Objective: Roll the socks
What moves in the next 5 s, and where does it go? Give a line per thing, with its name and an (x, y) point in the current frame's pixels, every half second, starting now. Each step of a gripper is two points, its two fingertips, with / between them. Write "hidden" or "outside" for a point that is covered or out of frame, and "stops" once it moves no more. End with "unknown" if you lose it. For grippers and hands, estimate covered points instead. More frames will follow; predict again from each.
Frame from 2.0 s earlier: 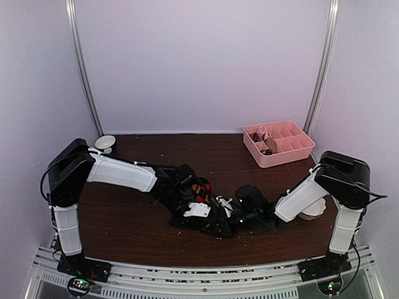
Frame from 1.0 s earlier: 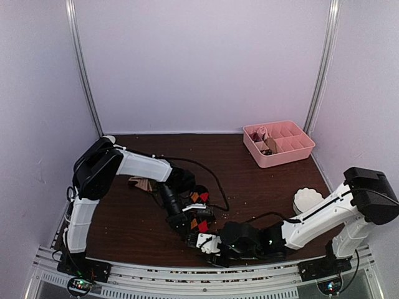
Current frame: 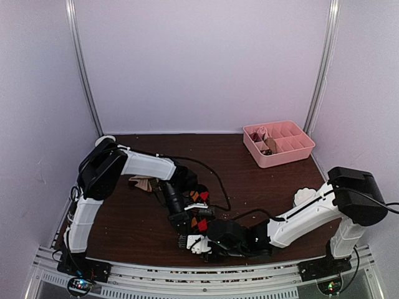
robot's left gripper: (188, 239)/(188, 239) (188, 239)/(188, 239) (188, 235)/(188, 237) (184, 208)/(180, 217) (191, 224)/(186, 233) (195, 221)/(191, 230) (196, 222)/(194, 228) (196, 225)/(195, 226) (189, 234)/(189, 234) stops
robot's right gripper: (193, 248)/(194, 238) (196, 245)/(197, 236) (196, 240)/(197, 237) (198, 235)/(199, 234) (202, 229)/(203, 229) (202, 229)/(203, 229) (202, 229)/(203, 229) (208, 227)/(210, 226) (223, 226)/(239, 210) (227, 230)/(244, 212) (194, 247)/(196, 234)

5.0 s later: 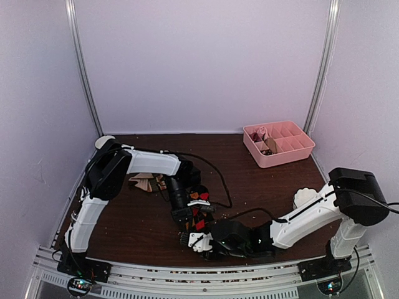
robot's left gripper: (188, 235)/(188, 235) (188, 235)/(189, 235) (185, 228)/(184, 233) (179, 206)/(177, 218) (186, 218)/(182, 229) (195, 221)/(190, 232) (195, 224)/(193, 228) (196, 227)/(195, 228) (194, 231)/(193, 231) (188, 233)/(188, 234) (189, 233)/(189, 234)
robot's right gripper: (192, 245)/(195, 233) (195, 240)/(196, 233) (196, 234)/(196, 233) (200, 231)/(200, 230) (199, 228)/(200, 228) (201, 228)/(201, 228) (201, 227)/(201, 227) (216, 228)/(220, 224) (237, 206)/(257, 194) (237, 229)/(251, 212) (199, 243)/(201, 228)

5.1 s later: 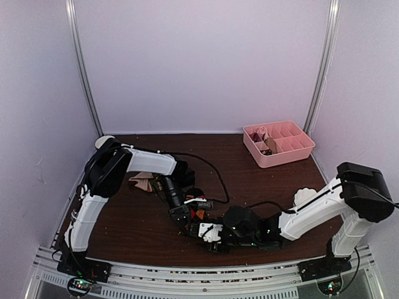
robot's left gripper: (189, 233)/(189, 234) (189, 233)/(189, 234) (188, 233)/(188, 234) (186, 230)/(185, 233) (180, 197)/(177, 216) (152, 157)/(160, 172) (160, 178)/(162, 192) (182, 225)/(179, 236) (189, 226)/(187, 231) (190, 229)/(189, 231) (189, 226)/(189, 227)
robot's right gripper: (197, 243)/(200, 228) (196, 241)/(197, 231) (197, 237)/(197, 230) (194, 229)/(194, 227) (195, 234)/(196, 232) (194, 236)/(194, 235) (195, 234)/(196, 234) (196, 234)/(196, 234) (196, 234)/(197, 234) (198, 232)/(200, 232) (213, 231)/(218, 229)

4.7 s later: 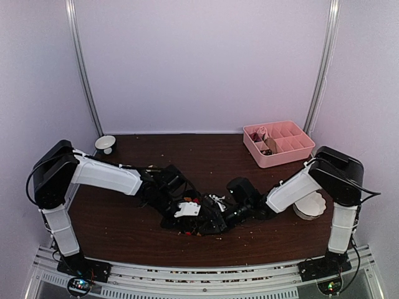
robot's left gripper: (190, 229)/(190, 229) (189, 227)/(189, 227) (188, 230)/(188, 230) (188, 230)/(188, 231) (188, 230)/(188, 231) (188, 230)/(188, 231) (180, 215)/(178, 221) (178, 217)/(174, 227) (190, 224)/(187, 232) (193, 229)/(192, 233) (196, 228)/(194, 234)
robot's right gripper: (201, 231)/(204, 231) (221, 229)/(230, 224) (229, 217)/(248, 203) (202, 240)/(205, 220) (197, 239)/(197, 229) (195, 235)/(195, 228) (191, 229)/(192, 226) (197, 233)/(197, 231) (197, 236)/(198, 235) stops

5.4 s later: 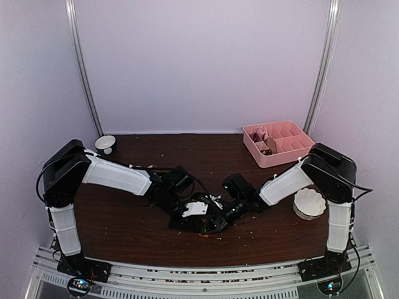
robot's left gripper: (197, 229)/(196, 231) (197, 229)/(197, 230) (196, 229)/(196, 229) (196, 230)/(195, 231) (195, 231)/(195, 231) (195, 231)/(194, 232) (184, 224)/(181, 233) (184, 222)/(181, 233) (189, 223)/(186, 235) (191, 229)/(190, 234) (200, 230)/(200, 231)
robot's right gripper: (202, 233)/(203, 233) (214, 230)/(219, 227) (234, 203)/(254, 197) (210, 231)/(216, 212) (200, 235)/(201, 226) (200, 232)/(200, 231) (202, 236)/(202, 235) (197, 235)/(198, 234) (196, 235)/(197, 235) (196, 235)/(197, 235) (208, 231)/(211, 231)

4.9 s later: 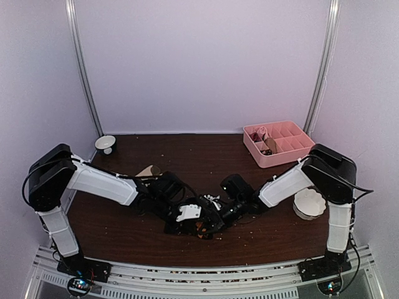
robot's left gripper: (195, 230)/(194, 231) (204, 233)/(204, 234) (200, 236)/(200, 237) (199, 235)/(199, 235) (199, 235)/(199, 235) (199, 234)/(198, 236) (193, 224)/(191, 234) (186, 216)/(186, 231) (188, 217)/(184, 234) (180, 202)/(181, 212) (191, 204)/(193, 214)
robot's right gripper: (200, 233)/(202, 233) (221, 231)/(231, 225) (233, 212)/(250, 206) (234, 210)/(247, 198) (207, 241)/(211, 226) (204, 240)/(205, 237) (199, 235)/(200, 234) (200, 237)/(200, 236) (204, 231)/(204, 231) (203, 233)/(203, 233) (200, 235)/(201, 234)

